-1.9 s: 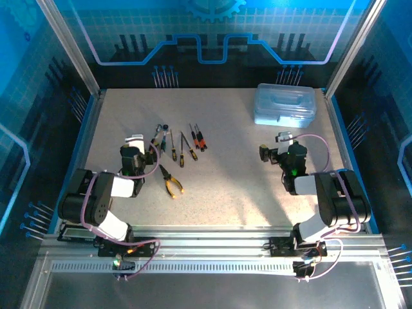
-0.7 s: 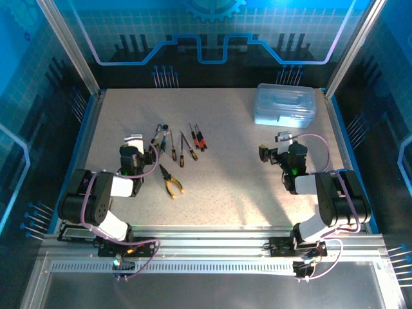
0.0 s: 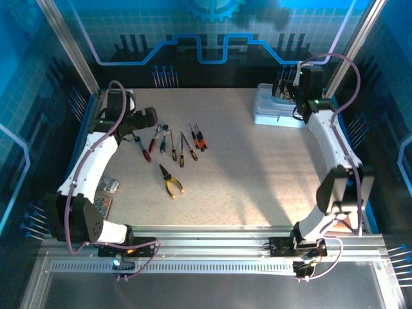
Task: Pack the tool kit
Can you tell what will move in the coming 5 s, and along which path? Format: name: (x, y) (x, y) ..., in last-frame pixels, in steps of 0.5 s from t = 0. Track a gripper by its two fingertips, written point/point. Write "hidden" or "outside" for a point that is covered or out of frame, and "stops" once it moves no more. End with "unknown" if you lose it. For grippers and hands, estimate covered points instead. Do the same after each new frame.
blue plastic toolbox with clear lid: (285, 106) (285, 106) (285, 106) (285, 106) (277, 110) (260, 122) (252, 129) (252, 129) (253, 131) (254, 136) (255, 141)
robot's left gripper: (128, 121)/(151, 116) (132, 134)/(155, 129) (132, 137)/(155, 132) (134, 138)/(156, 134) (134, 138)/(157, 134) (142, 139)/(165, 136) (183, 141)/(204, 144) (201, 137)/(221, 141) (200, 132)/(220, 135) (209, 122)/(228, 123) (212, 120)/(231, 121)
robot's right gripper: (279, 86)/(303, 88) (285, 94)/(308, 100) (269, 98)/(291, 102) (288, 90)/(310, 95) (289, 105)/(309, 112) (268, 119)/(289, 126) (272, 115)/(295, 122) (261, 100)/(282, 104) (256, 108)/(276, 111) (258, 132)/(279, 138) (253, 132)/(274, 134)

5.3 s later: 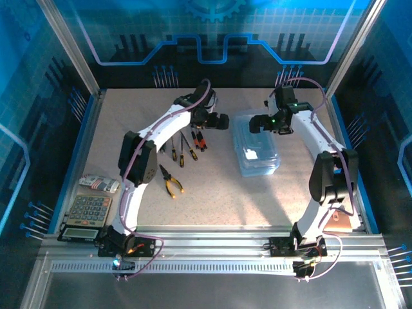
blue plastic toolbox with clear lid: (256, 144) (253, 143) (251, 141) (247, 140) (242, 139) (239, 138) (236, 137) (234, 135) (232, 136) stops
robot's left gripper: (204, 125)/(224, 126) (194, 139)/(214, 139) (206, 139)/(223, 136) (216, 142)/(230, 135) (217, 140)/(231, 133) (216, 139)/(231, 132) (217, 138)/(232, 132) (217, 139)/(231, 132) (216, 143)/(230, 136) (214, 145)/(229, 139) (205, 141)/(222, 136)
robot's right gripper: (253, 129)/(274, 129) (255, 134)/(271, 134) (255, 133)/(270, 135) (251, 131)/(262, 135) (250, 133)/(257, 140) (249, 133)/(256, 139) (252, 140)/(262, 148) (254, 134)/(265, 143) (248, 126)/(260, 133) (243, 120)/(258, 128) (235, 114)/(251, 119)

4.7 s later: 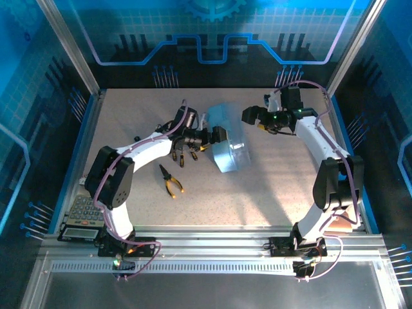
robot's left gripper: (211, 144)/(226, 138) (204, 133)/(221, 127) (208, 129)/(224, 121) (212, 130)/(228, 121) (215, 129)/(230, 119) (218, 127)/(233, 117) (220, 126)/(233, 115) (224, 122)/(233, 112) (223, 122)/(232, 114) (222, 122)/(230, 115) (220, 144)/(231, 135)
robot's right gripper: (242, 119)/(257, 126) (232, 115)/(248, 119) (233, 119)/(244, 122) (232, 120)/(241, 123) (234, 120)/(240, 122) (233, 119)/(238, 121) (233, 118)/(238, 120) (235, 116)/(239, 118) (235, 116)/(239, 118) (234, 116)/(240, 118) (238, 118)/(244, 120)

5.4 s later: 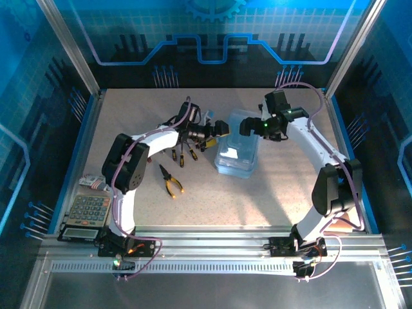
blue plastic toolbox with clear lid: (239, 144) (239, 142) (237, 139) (236, 137) (236, 135) (236, 133) stops
robot's left gripper: (218, 142)/(230, 133) (199, 130)/(215, 122) (194, 136)/(210, 128) (201, 126)/(215, 118) (220, 125)/(233, 116) (230, 117)/(243, 107) (233, 111)/(246, 101) (236, 110)/(248, 101) stops
robot's right gripper: (243, 132)/(264, 136) (238, 137)/(259, 140) (239, 133)/(254, 135) (244, 128)/(255, 133) (244, 125)/(253, 129) (245, 122)/(256, 129) (252, 117)/(269, 122) (246, 125)/(267, 120) (238, 135)/(260, 127) (234, 136)/(257, 127) (238, 134)/(256, 127)

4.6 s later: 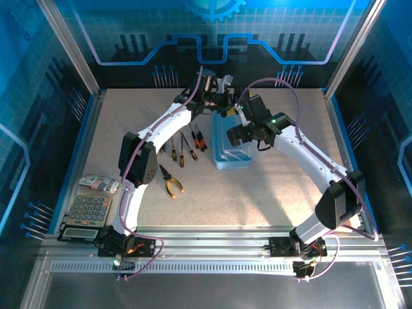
blue plastic toolbox with clear lid: (236, 131) (236, 131) (237, 131) (239, 132) (240, 132) (240, 132) (241, 132) (242, 132) (245, 133) (249, 135) (252, 136)
robot's left gripper: (239, 109)/(252, 100) (232, 109)/(244, 100) (197, 120)/(215, 114) (194, 139)/(213, 134) (195, 143)/(214, 139) stops
robot's right gripper: (234, 136)/(257, 127) (238, 134)/(256, 127) (242, 132)/(258, 126) (244, 130)/(261, 127) (248, 129)/(264, 127) (253, 126)/(270, 126) (259, 124)/(277, 124) (262, 124)/(281, 124) (253, 124)/(277, 122) (254, 129)/(278, 125) (265, 132)/(286, 131)

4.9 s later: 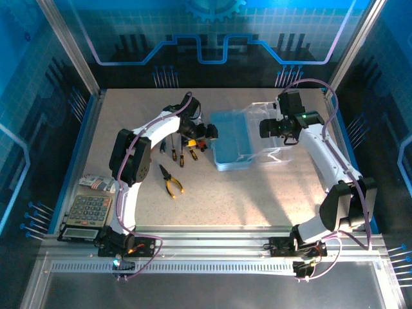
yellow-handled pliers: (171, 182) (171, 182) (171, 182) (171, 182) (171, 182) (169, 183) (169, 183) (176, 168) (190, 153) (199, 147) (201, 146)
robot's left gripper: (196, 144)/(214, 139) (193, 139)/(212, 135) (157, 137)/(179, 133) (150, 183)/(168, 175) (159, 177)/(174, 169) (162, 177)/(166, 175) (163, 177)/(166, 175) (172, 158)/(174, 157) (189, 141)/(191, 140) (199, 139)/(201, 138) (201, 136)/(203, 135)
robot's right gripper: (265, 131)/(286, 130) (261, 127)/(284, 126) (236, 133)/(258, 127) (232, 145)/(252, 139) (230, 145)/(250, 139) (231, 155)/(250, 148) (236, 154)/(257, 146) (235, 154)/(256, 146) (218, 153)/(231, 146) (203, 153)/(214, 147) (202, 152)/(210, 148)

